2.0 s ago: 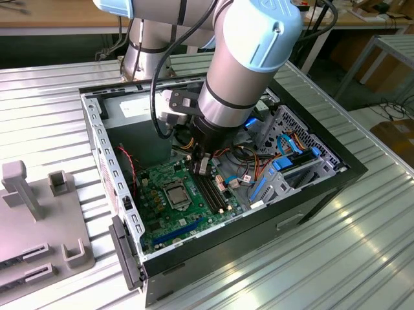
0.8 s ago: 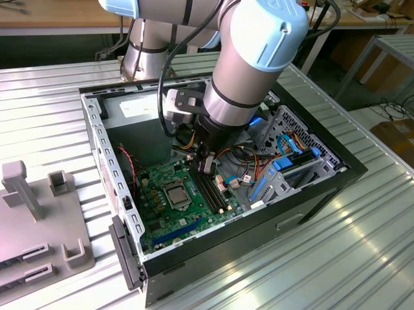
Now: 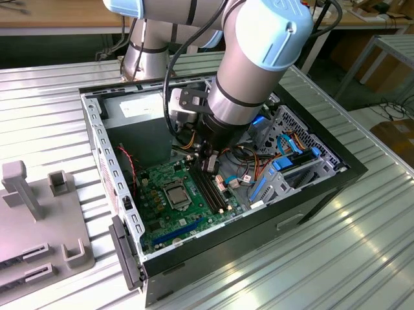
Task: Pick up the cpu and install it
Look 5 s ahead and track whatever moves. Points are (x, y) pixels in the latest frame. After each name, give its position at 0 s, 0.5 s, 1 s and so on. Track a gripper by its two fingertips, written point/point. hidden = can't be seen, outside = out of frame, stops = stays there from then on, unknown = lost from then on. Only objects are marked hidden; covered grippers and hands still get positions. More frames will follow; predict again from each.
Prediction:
gripper: (201, 166)/(201, 166) (201, 165)/(201, 165) (200, 165)/(200, 165) (200, 165)/(200, 165) (200, 164)/(200, 164) (199, 162)/(199, 163) (197, 160)/(197, 161) stops

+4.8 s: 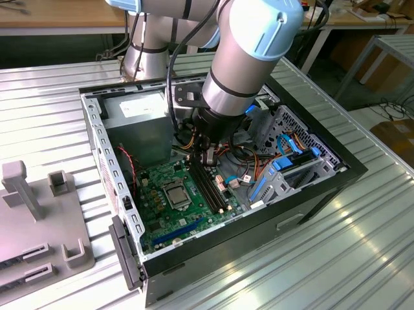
gripper: (195, 160)/(195, 160) (195, 160)/(195, 160) (192, 160)/(193, 161) (189, 162)/(189, 162) (191, 168)/(191, 169) (191, 168)/(191, 169) (191, 168)/(191, 169) (191, 168)/(191, 169) (191, 169)/(191, 169) (191, 170)/(191, 170) (190, 172)/(190, 173)

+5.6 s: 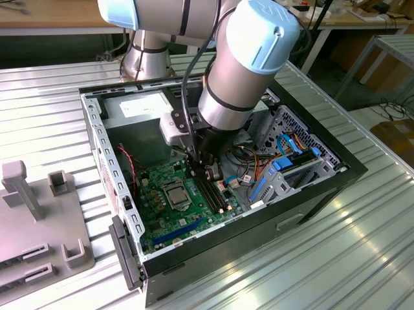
metal CPU socket lever: (185, 180) (185, 181) (185, 182) (185, 183) (186, 184) (186, 185) (186, 186) (186, 187) stops
gripper: (190, 176)/(190, 176) (191, 179)/(191, 179) (191, 181)/(191, 181) (191, 183)/(191, 183) (192, 185)/(192, 185) (192, 187)/(193, 187) (193, 189)/(193, 190) (194, 192)/(194, 192) stops

